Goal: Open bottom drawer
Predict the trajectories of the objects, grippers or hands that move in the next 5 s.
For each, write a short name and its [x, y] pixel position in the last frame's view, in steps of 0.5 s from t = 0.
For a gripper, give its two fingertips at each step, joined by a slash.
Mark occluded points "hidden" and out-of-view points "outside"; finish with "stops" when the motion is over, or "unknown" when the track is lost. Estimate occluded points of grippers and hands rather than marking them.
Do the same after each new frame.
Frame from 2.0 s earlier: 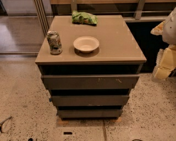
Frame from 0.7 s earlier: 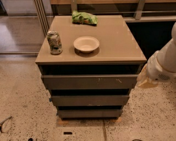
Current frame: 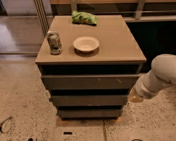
robot gripper with yellow fingers: [128, 97]/[128, 101] [126, 105]/[128, 107] [123, 115]/[125, 117] [120, 121]/[121, 124] [119, 125]/[121, 128] [117, 122]/[118, 131] [115, 113]/[119, 137] [112, 112]/[116, 138] [111, 112]/[115, 138] [110, 112]/[113, 139] [107, 111]/[111, 137]

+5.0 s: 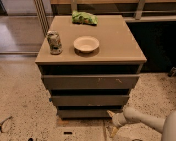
gray bottom drawer: [90, 113] [90, 113] [90, 113] [90, 113] [90, 113] [90, 113] [90, 113] [90, 113] [90, 114] [90, 115] [90, 117]
robot gripper with yellow fingers: [107, 111]/[111, 137] [105, 109]/[109, 134] [105, 107]/[108, 131] [104, 107]/[107, 130] [104, 107]/[106, 129] [104, 107]/[106, 129] [104, 107]/[106, 129] [105, 108]/[107, 130] [105, 109]/[108, 130] [106, 110]/[109, 132] [108, 114]/[112, 135]

